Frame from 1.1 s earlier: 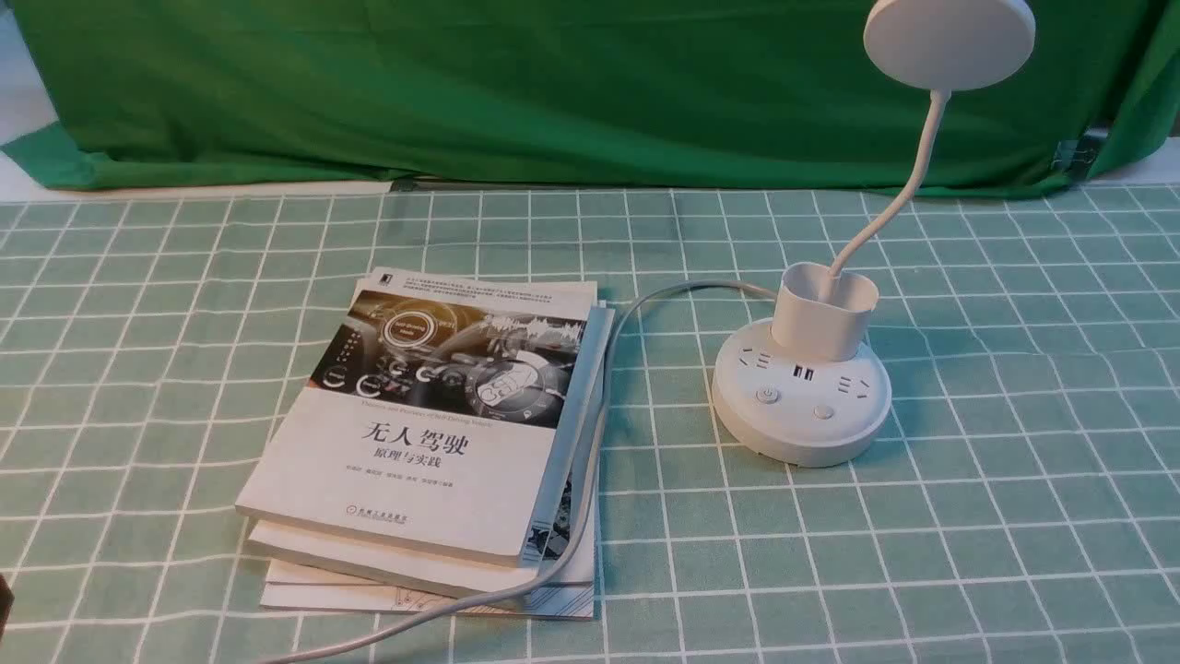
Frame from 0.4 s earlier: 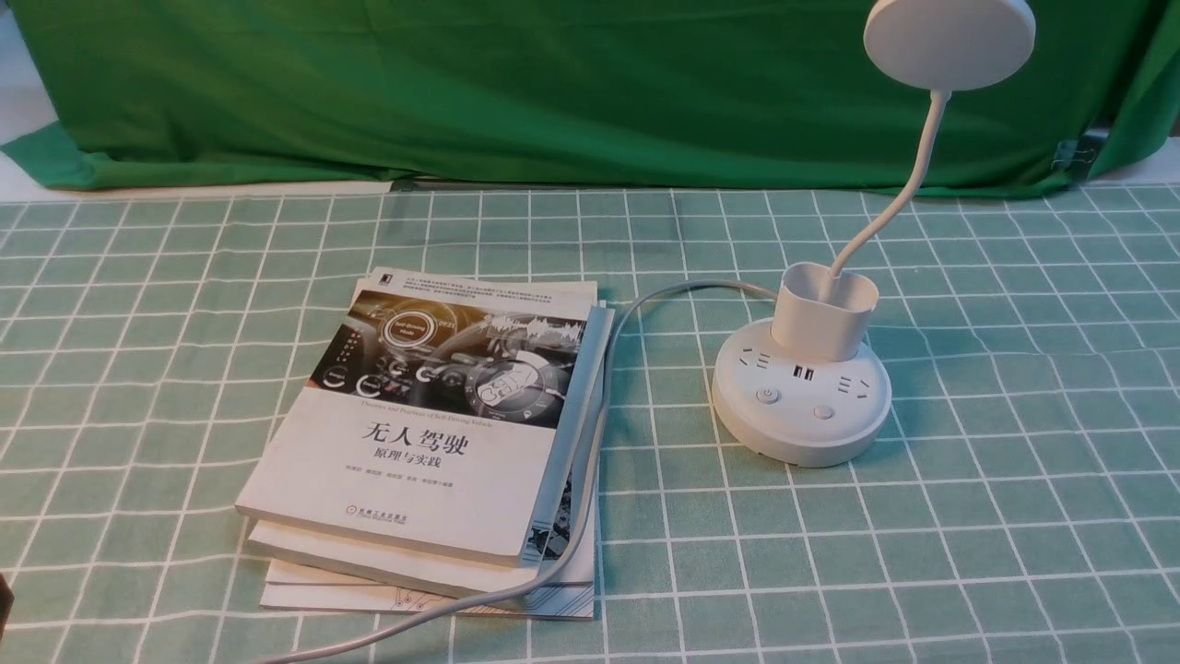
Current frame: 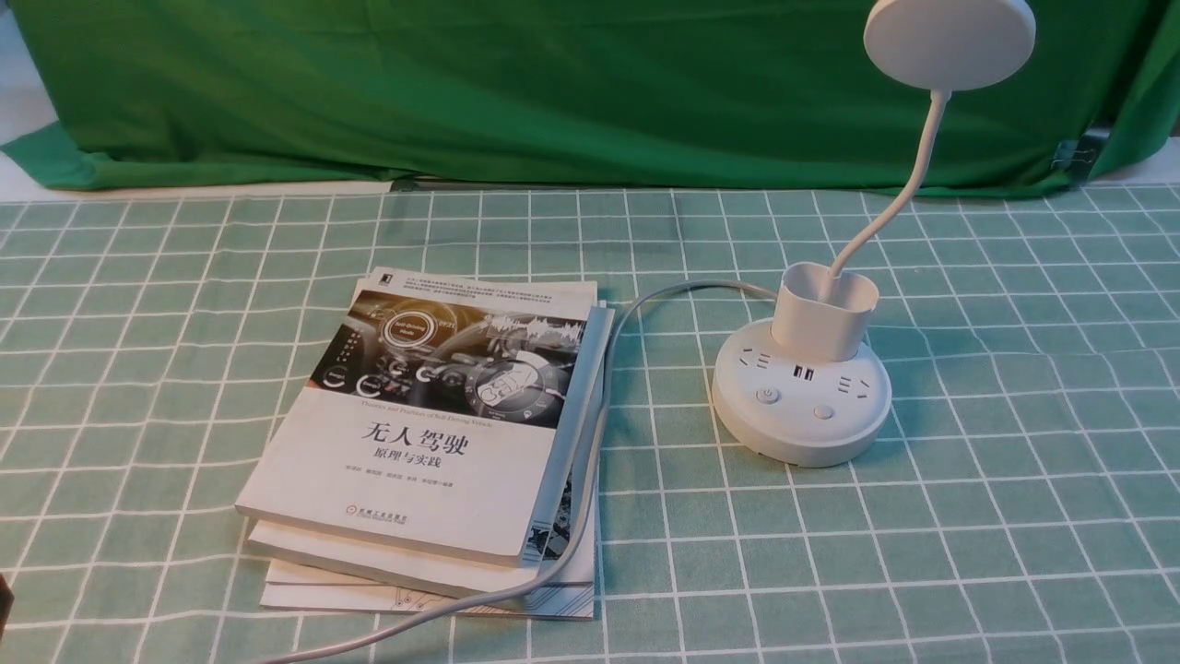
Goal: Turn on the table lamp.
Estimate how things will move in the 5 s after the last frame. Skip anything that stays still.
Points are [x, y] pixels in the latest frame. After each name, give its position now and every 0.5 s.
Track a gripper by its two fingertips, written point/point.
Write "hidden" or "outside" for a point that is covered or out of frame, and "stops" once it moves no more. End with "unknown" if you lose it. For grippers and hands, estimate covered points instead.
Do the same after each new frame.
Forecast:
robot's right gripper: outside outside outside outside outside [1004, 400]/[1008, 398] [859, 421]/[862, 419] [834, 399]/[838, 397] [825, 404]/[828, 403] [823, 394]/[826, 392] [822, 395]/[825, 393]

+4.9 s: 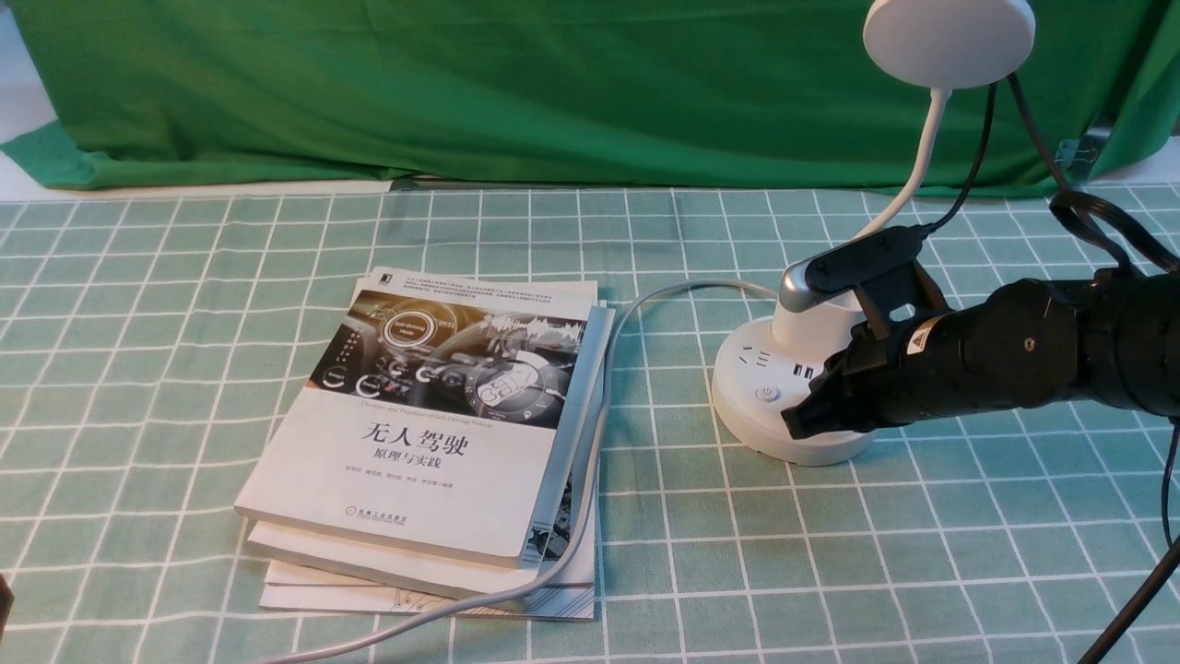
robot's right gripper: [822, 394]/[825, 392] [821, 401]/[824, 400] [834, 399]/[838, 397] [1041, 358]/[1047, 356] outside outside outside outside stops

